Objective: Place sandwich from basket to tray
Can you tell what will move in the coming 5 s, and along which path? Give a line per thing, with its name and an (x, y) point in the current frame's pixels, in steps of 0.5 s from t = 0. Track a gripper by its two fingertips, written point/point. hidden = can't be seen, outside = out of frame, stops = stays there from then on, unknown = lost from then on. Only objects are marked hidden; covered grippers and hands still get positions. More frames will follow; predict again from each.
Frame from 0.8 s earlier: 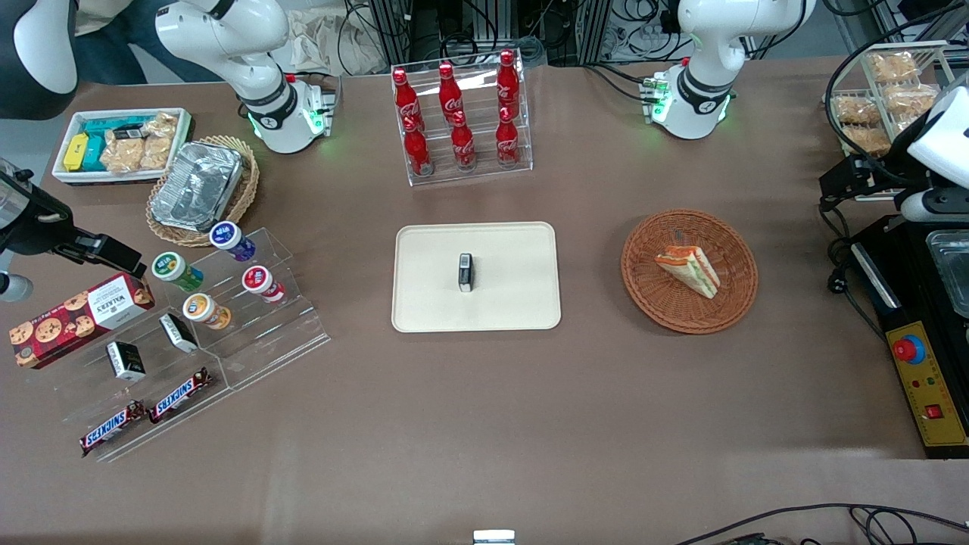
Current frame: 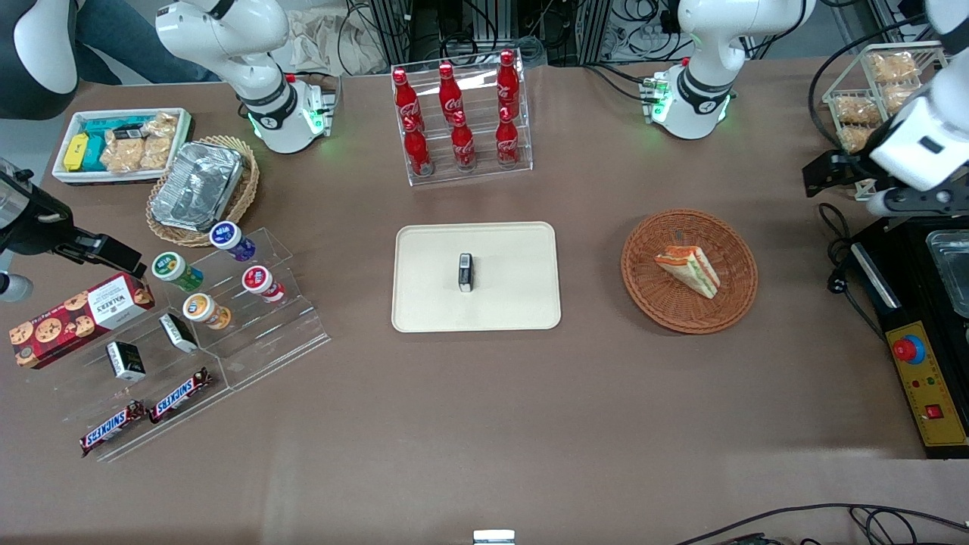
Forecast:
wrapped triangular sandwich: (690, 269) (690, 269) (690, 269) (690, 269) (690, 269) (691, 269) (692, 269) (696, 263) (703, 245) (710, 227) (667, 236)
gripper: (808, 192)/(871, 190) (762, 209)/(811, 199) (736, 244)/(777, 227) (712, 259)/(746, 238) (696, 272)/(725, 248) (683, 279)/(709, 254) (682, 275)/(695, 261) (695, 264)/(702, 257) (727, 242)/(734, 237) (723, 220)/(731, 215) (651, 216)/(660, 215)

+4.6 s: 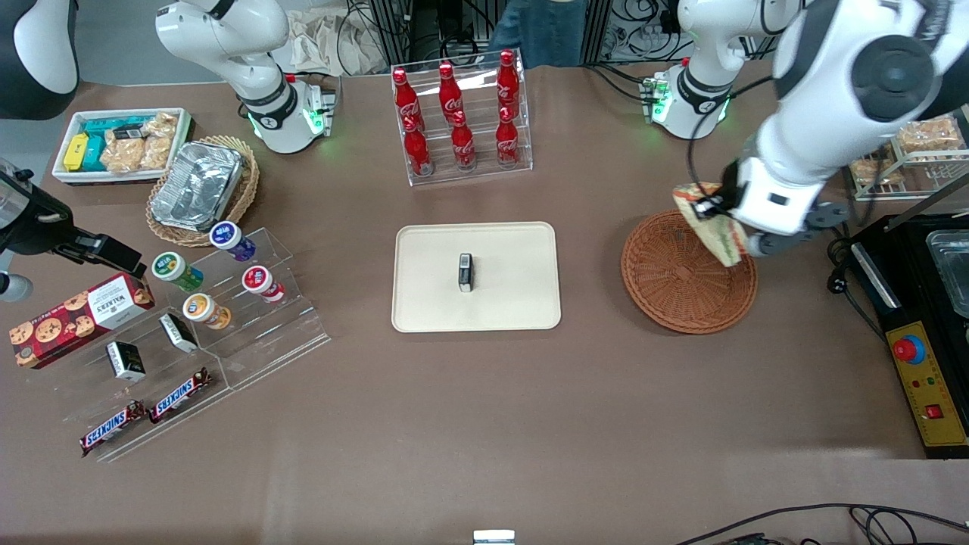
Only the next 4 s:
wrapped triangular sandwich: (712, 223) (650, 241) (588, 259) (541, 273) (537, 274) stops
gripper: (706, 217)/(714, 213) (627, 223)/(636, 222) (556, 241)/(564, 241) (531, 252)/(538, 253) (527, 260)/(535, 261) (525, 266)/(559, 272) (571, 285)/(617, 287) (693, 273)/(749, 270) (733, 268)/(791, 260)

